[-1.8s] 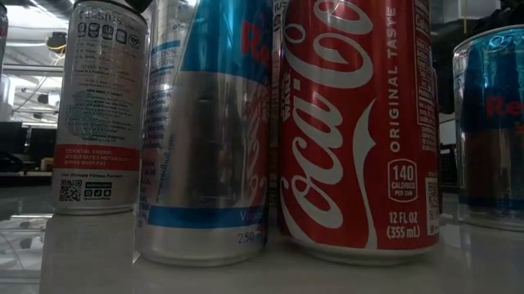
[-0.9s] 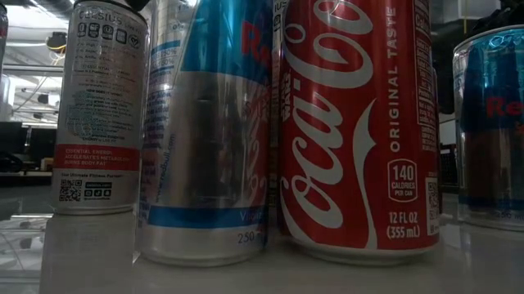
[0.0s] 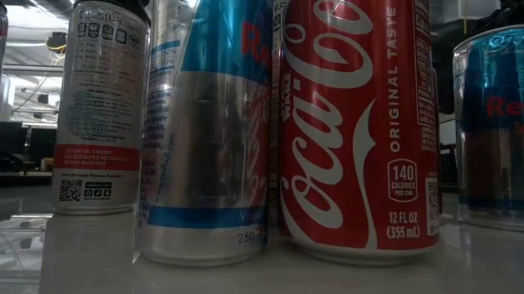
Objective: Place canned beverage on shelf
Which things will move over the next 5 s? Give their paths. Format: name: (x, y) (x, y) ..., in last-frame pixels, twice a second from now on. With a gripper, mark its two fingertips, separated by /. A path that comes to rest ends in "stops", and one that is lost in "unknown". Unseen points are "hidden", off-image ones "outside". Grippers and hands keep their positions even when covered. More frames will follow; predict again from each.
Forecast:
white Celsius can: (100, 107) (100, 107) (100, 107) (100, 107) (100, 107) (101, 103) (111, 51) hidden hidden hidden hidden
black gripper: outside outside outside (78, 50)/(161, 53) (98, 35)/(150, 46) (111, 39)/(137, 51) outside outside outside outside outside

